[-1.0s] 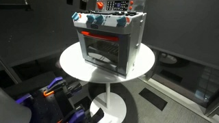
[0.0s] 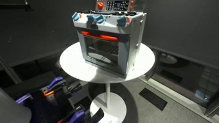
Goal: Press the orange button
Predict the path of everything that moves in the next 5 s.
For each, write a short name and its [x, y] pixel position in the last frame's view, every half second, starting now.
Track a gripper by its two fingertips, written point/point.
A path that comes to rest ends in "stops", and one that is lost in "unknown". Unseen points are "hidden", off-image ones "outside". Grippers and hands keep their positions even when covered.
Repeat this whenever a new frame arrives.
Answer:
black robot gripper: outside outside outside [128, 1]/[141, 1] [130, 3]/[143, 3] [130, 5]/[144, 4] [131, 6]/[144, 5] [131, 6]/[144, 5] [130, 5]/[143, 4] outside outside

